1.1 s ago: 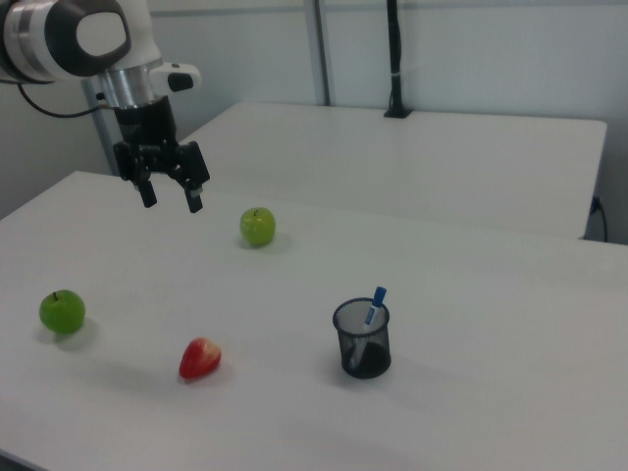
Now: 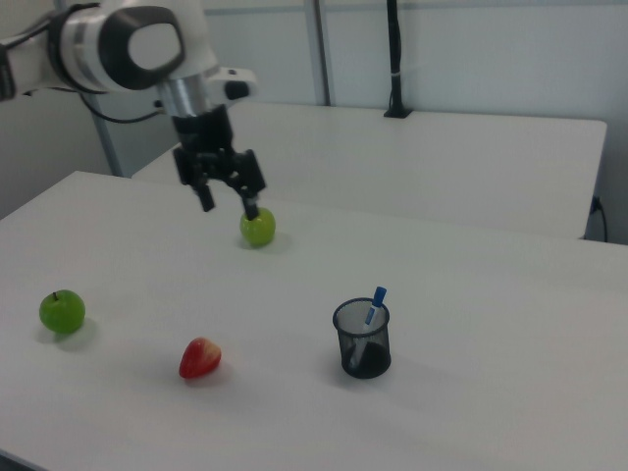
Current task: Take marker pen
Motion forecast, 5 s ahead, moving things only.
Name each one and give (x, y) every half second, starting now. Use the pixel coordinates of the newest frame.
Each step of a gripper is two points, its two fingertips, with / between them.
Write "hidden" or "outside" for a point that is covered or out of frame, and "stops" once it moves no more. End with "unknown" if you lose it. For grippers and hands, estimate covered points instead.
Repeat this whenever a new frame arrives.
blue and white marker pen: (367, 328) (367, 328) (367, 328) (367, 328) (367, 328) (368, 328) (369, 327) (372, 321) (371, 311) (355, 281) (339, 250)
gripper: (250, 216)/(210, 209) (348, 243)/(307, 231) (398, 263)/(357, 248) (410, 284)/(369, 268) (413, 307)/(373, 291) (402, 307)/(374, 295) (390, 301)/(381, 298) (390, 301)/(381, 298) (391, 279)/(382, 276) (382, 223)/(373, 220) (368, 212)/(360, 209)

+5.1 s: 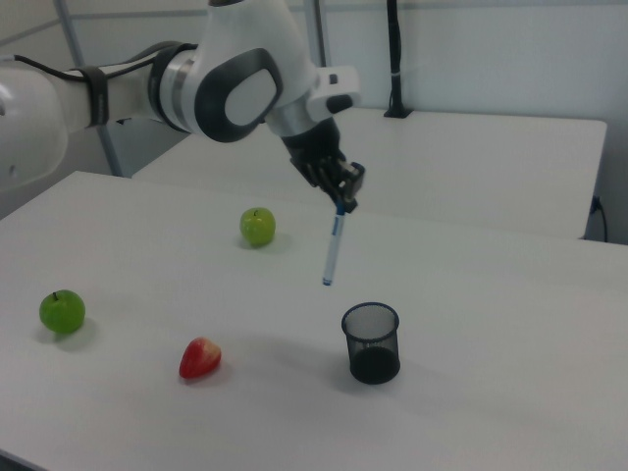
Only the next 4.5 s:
blue and white marker pen: (335, 242) (271, 248) (207, 253) (169, 272) (166, 308) (175, 322) stops
gripper: (354, 208)/(346, 205) (274, 199)/(268, 196) (204, 211)/(197, 209) (187, 251)/(180, 249) (186, 282)/(179, 280) (187, 287)/(179, 284) (196, 285)/(170, 277) (199, 280)/(168, 270) (218, 230)/(182, 223) (215, 197)/(174, 190)

